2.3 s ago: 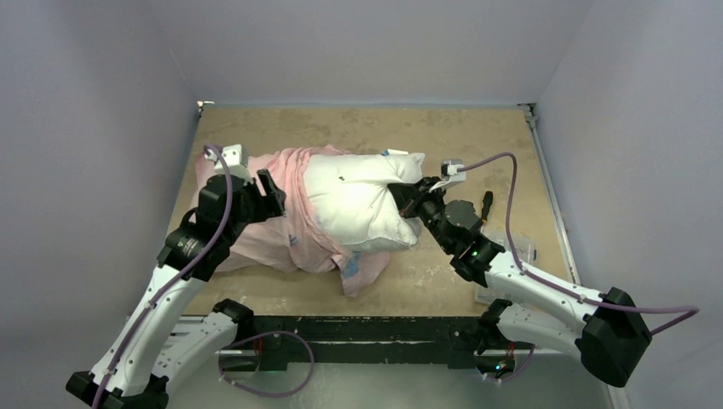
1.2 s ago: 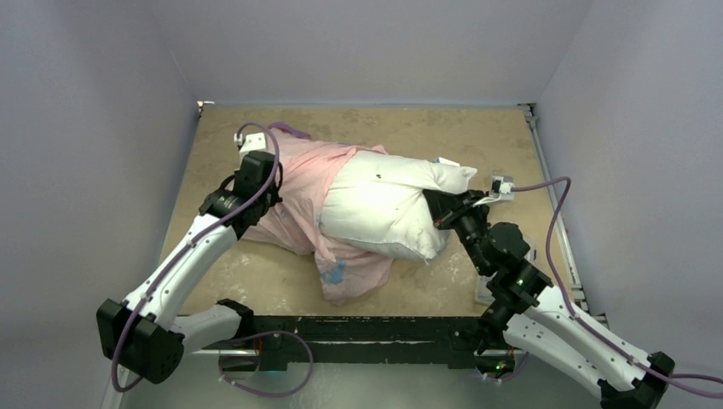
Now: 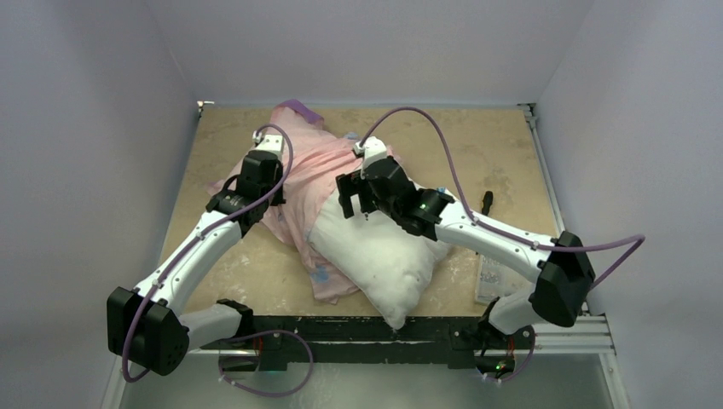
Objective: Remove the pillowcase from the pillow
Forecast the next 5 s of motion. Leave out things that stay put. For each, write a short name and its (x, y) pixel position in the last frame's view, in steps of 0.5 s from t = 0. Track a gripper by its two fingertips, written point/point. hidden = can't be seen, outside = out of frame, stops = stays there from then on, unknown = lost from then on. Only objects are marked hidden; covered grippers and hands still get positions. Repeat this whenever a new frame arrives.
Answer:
white pillow: (359, 226) (359, 224) (375, 230) (392, 240) (391, 244) (389, 241) (385, 235) (387, 226) (397, 217) (391, 227) (388, 230)
pink pillowcase: (307, 192) (308, 191) (316, 197) (321, 205) (316, 207) (306, 215) (297, 225) (294, 234) (294, 234) (290, 234) (286, 228)
robot's left gripper: (275, 188)/(276, 188) (276, 190)/(277, 190) (264, 190)/(265, 190) (257, 182)/(258, 182) (245, 179)/(267, 178) (304, 146)/(329, 152) (324, 168)/(343, 174) (311, 166)/(312, 166) (263, 160)/(264, 160) (283, 159)/(295, 159) (245, 165)/(273, 161)
robot's right gripper: (341, 199)/(372, 185) (337, 207)/(348, 201) (357, 191)/(357, 190) (397, 189)/(398, 188) (384, 200)/(385, 200) (372, 205)/(372, 204) (363, 207)/(363, 206) (373, 198)/(374, 198) (398, 192)/(399, 192) (384, 192)/(384, 192) (380, 190)/(380, 190)

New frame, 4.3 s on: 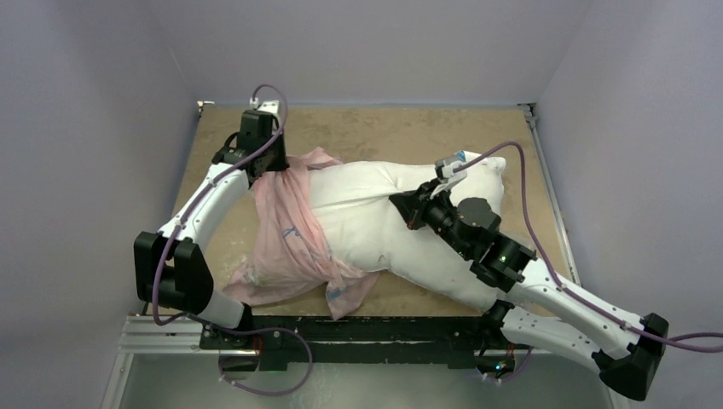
white pillow: (393, 225) (388, 230) (389, 230) (393, 229) (397, 232) (401, 235) (382, 238) (382, 235) (383, 235) (394, 228) (428, 225)
pink pillowcase: (294, 237) (285, 228) (287, 227) (292, 223) (298, 203) (305, 184) (295, 192) (292, 192) (290, 197) (265, 230) (261, 227)
robot's left gripper: (279, 160)/(285, 160) (255, 151)/(281, 148) (265, 216)/(289, 212) (285, 234)/(290, 233) (274, 198)/(275, 197) (240, 180)/(241, 179) (224, 188)/(244, 181) (276, 146)/(301, 145) (298, 163)/(301, 163) (236, 168)/(237, 168) (197, 169)/(198, 168)
robot's right gripper: (393, 192)/(394, 192) (379, 192)/(379, 191) (381, 188)/(381, 187) (386, 188)/(387, 188) (422, 187)/(423, 187) (427, 194)/(427, 194) (384, 197)/(385, 197) (376, 199)/(376, 198) (375, 199)/(376, 198) (400, 195)/(400, 195) (428, 182)/(429, 182)

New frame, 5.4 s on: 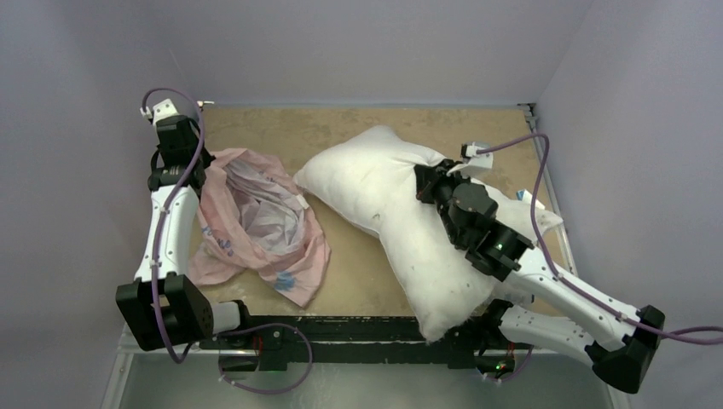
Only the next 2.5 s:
white pillow: (425, 224) (400, 183) (366, 181) (373, 180) stops
robot's left gripper: (198, 156)/(199, 155) (199, 145)/(200, 144) (202, 148)/(209, 145) (220, 152)/(253, 147) (177, 180)/(219, 171) (153, 223)/(194, 205)
robot's right gripper: (420, 164)/(421, 164) (398, 141)/(398, 141) (348, 162)/(362, 163) (393, 121)/(424, 130) (493, 129)/(515, 148) (497, 145)/(520, 163)

